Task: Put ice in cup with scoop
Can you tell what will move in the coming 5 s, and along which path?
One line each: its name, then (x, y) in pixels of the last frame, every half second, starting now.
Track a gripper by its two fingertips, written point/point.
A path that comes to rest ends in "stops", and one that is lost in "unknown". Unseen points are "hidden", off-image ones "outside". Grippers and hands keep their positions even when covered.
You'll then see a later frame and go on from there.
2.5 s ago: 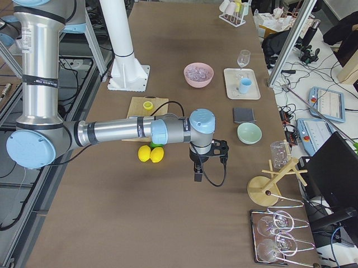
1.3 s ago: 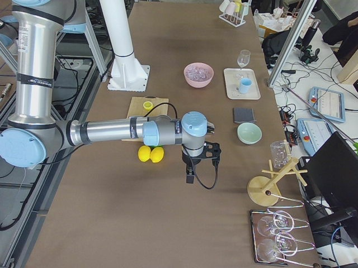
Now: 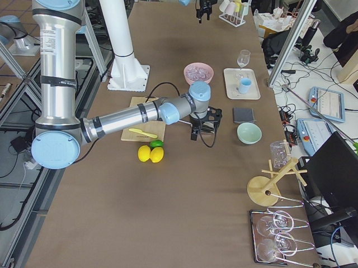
metal scoop: (200, 125) (200, 125) (200, 125) (200, 125) (200, 125) (202, 122) (204, 114) (202, 101) (201, 88) (200, 82) (199, 78)
robot's left gripper: (209, 19)/(201, 22) (207, 39)/(198, 42) (203, 51)/(193, 55) (206, 58)/(196, 61) (208, 64)/(197, 66) (207, 66)/(195, 66) (207, 68)/(195, 68) stops
robot's right gripper: (198, 124)/(194, 139) (186, 112)/(184, 125) (182, 114)/(180, 126) (184, 115)/(182, 127) (183, 118)/(181, 127) (182, 121)/(182, 124) (188, 111)/(188, 113) (189, 99)/(189, 102) (188, 94)/(190, 96) (186, 94)/(189, 95) (185, 89)/(188, 89)

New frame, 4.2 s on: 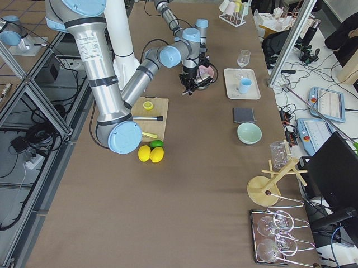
metal scoop: (200, 84) (199, 81) (198, 77) (198, 74) stops
robot's right gripper: (187, 93)/(190, 95) (184, 93)/(187, 94) (187, 87)/(190, 87) (195, 83)/(198, 83) stops

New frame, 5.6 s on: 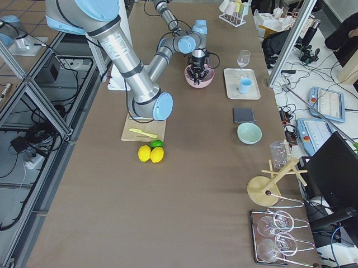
metal scoop: (199, 73) (199, 73) (200, 73) (207, 75) (219, 78) (230, 82) (236, 82) (241, 82) (242, 80) (238, 79) (237, 78)
robot's left gripper: (206, 70)/(195, 70) (206, 70)/(194, 70) (206, 70)/(195, 70) (206, 70)/(194, 70) (206, 70)/(194, 70) (206, 70)/(194, 70) (206, 70)/(195, 70) (210, 67)/(198, 67) (215, 55)/(204, 57) (217, 40)/(206, 43) (218, 21)/(209, 24)
robot's right gripper: (195, 84)/(198, 84) (194, 81)/(197, 81) (195, 77)/(198, 78) (198, 86)/(201, 87) (208, 89)/(211, 90) (216, 92)/(219, 93) (226, 88)/(229, 91) (231, 86)/(233, 88) (229, 81)/(231, 83) (223, 80)/(225, 82) (222, 79)/(224, 81)

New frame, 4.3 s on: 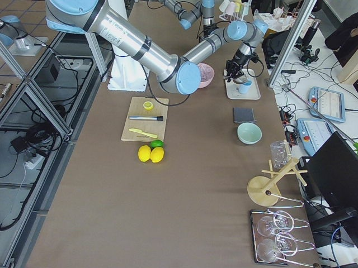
metal scoop: (239, 79) (237, 79) (236, 78) (235, 77) (237, 78) (240, 85) (228, 101) (215, 116) (205, 118) (199, 120) (198, 120)
robot's left gripper: (217, 47)/(206, 49) (217, 30)/(207, 32) (219, 11)/(212, 15) (215, 2)/(212, 6) outside outside outside stops
robot's right gripper: (225, 80)/(227, 82) (222, 79)/(224, 82) (222, 78)/(224, 80) (225, 77)/(227, 79) (226, 77)/(228, 79) (227, 84)/(229, 86) (209, 100)/(211, 103) (196, 114)/(196, 117) (185, 115)/(185, 118) (181, 118)/(181, 120) (180, 119)/(180, 121)

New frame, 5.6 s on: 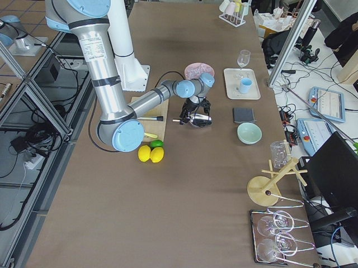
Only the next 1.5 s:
robot's right gripper: (180, 118)/(180, 123) (191, 114)/(192, 125) (214, 113)/(214, 127) (220, 143)/(222, 160)

